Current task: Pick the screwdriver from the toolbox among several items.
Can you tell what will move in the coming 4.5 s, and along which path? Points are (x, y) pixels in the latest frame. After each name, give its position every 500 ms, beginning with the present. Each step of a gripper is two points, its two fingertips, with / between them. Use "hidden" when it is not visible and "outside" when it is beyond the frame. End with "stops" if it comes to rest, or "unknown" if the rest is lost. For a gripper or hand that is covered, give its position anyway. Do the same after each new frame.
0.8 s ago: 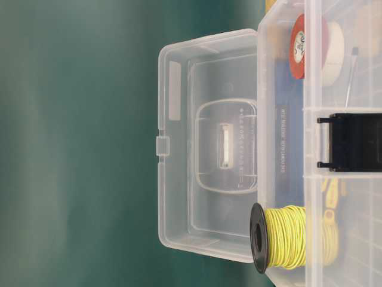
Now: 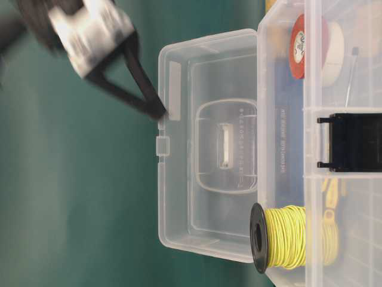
yellow and black screwdriver: (339, 145) (338, 146) (336, 146) (304, 143) (196, 121) hidden hidden hidden hidden hidden
black robot gripper: (161, 118)/(165, 113) (234, 141)/(237, 134) (307, 163)/(308, 155) (307, 171)/(309, 162) (199, 157)/(204, 146) outside outside outside (245, 83)/(268, 72) outside

